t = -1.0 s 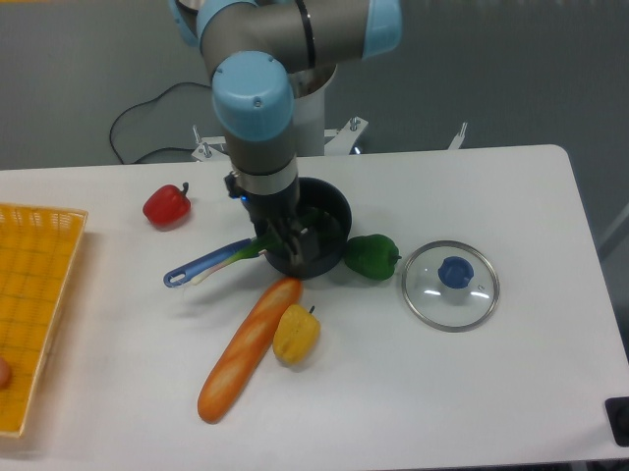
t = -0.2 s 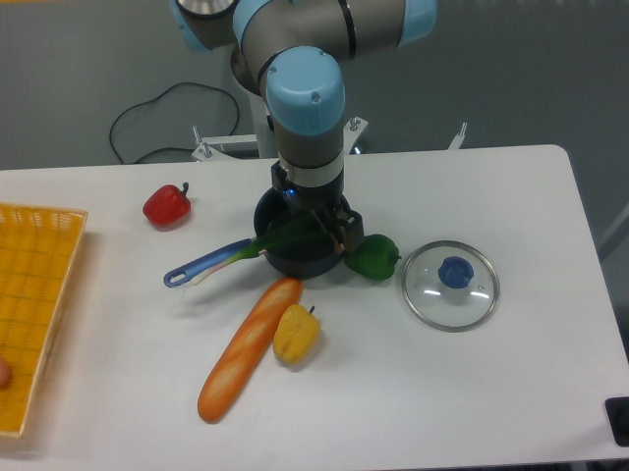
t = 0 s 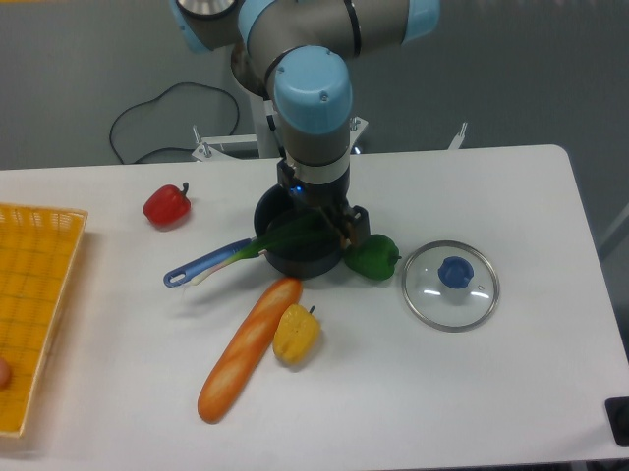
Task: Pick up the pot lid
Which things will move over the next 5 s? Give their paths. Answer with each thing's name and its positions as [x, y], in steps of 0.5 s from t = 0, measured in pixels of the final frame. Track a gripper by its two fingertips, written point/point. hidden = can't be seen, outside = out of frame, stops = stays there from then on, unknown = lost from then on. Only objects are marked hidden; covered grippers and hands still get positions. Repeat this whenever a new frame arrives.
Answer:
gripper: [344, 242]/[302, 208] [382, 233]/[336, 202] [405, 236]/[357, 207] [417, 236]/[369, 208] [419, 234]/[371, 208] [418, 237]/[369, 211] [428, 252]/[376, 233] [431, 266]/[382, 242] [440, 269]/[392, 243] [447, 267]/[402, 238] [462, 266]/[418, 238]

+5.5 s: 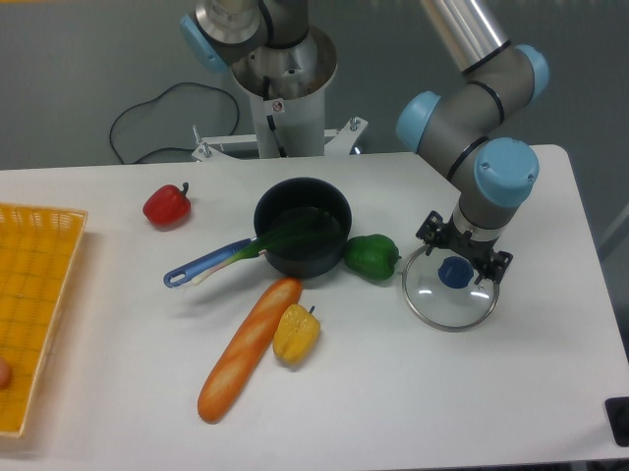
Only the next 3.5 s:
glass pot lid with blue knob: [450, 285] [450, 285] [450, 285] [450, 285] [451, 285] [453, 286] [455, 283] [435, 274]
gripper: [478, 278]/[433, 251] [481, 284]/[437, 259] [481, 285]/[437, 259] [478, 286]/[437, 262] [472, 284]/[441, 266] [465, 281]/[447, 271] [471, 278]/[454, 266] [454, 273]/[436, 260]

